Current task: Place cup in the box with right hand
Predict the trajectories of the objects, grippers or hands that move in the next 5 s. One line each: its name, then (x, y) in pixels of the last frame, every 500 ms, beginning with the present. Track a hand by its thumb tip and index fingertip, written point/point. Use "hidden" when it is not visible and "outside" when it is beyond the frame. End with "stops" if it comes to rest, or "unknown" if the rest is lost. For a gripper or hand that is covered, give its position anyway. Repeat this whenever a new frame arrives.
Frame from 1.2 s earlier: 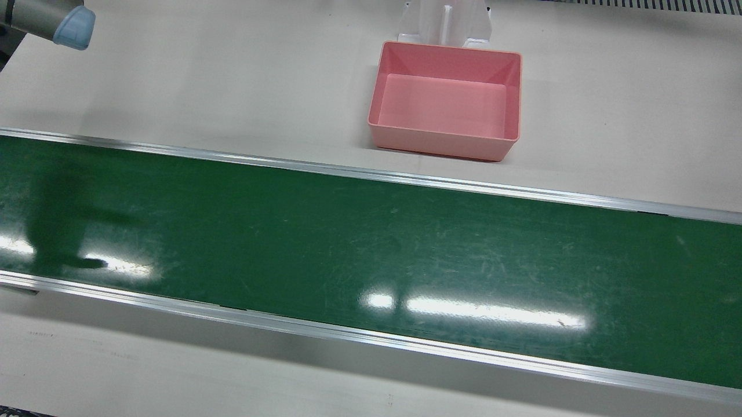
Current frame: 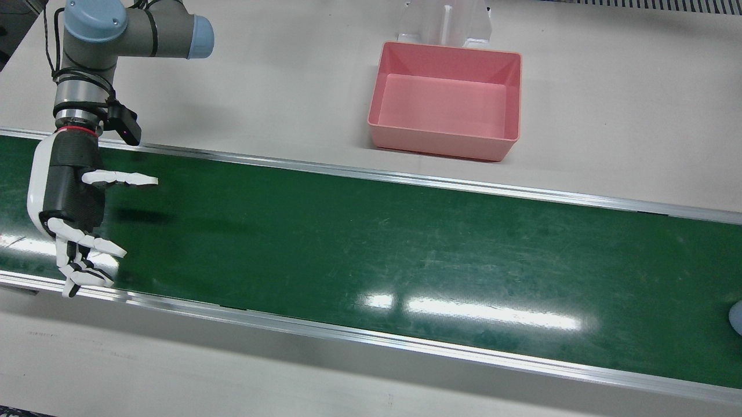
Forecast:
blue plastic cup: (740, 315) (658, 299) (576, 284) (493, 268) (396, 254) (308, 242) (253, 233) (197, 225) (188, 197) (277, 128) (366, 59)
robot hand: (156, 181)/(125, 254) (166, 184)/(133, 261) (175, 187)/(141, 267) (185, 190)/(151, 273) (199, 187)/(169, 271) (210, 187)/(182, 267) (206, 197)/(177, 261) (202, 207)/(173, 254) (223, 190)/(200, 226) (298, 114)/(296, 155) (373, 37)/(392, 83)

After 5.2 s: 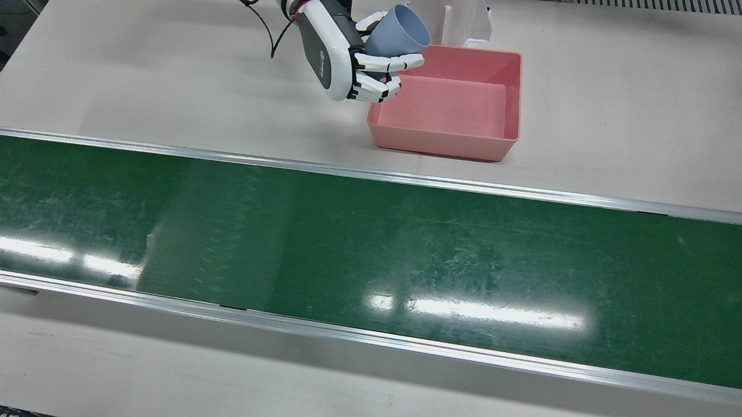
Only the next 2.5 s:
blue plastic cup: (394, 37) (420, 32) (433, 49) (422, 104) (416, 93) (412, 83)
robot hand: (397, 13)/(423, 60) (416, 8)/(449, 58) (428, 3)/(468, 57) (415, 4)/(453, 62) (319, 34)/(326, 107) (242, 59)/(225, 142)

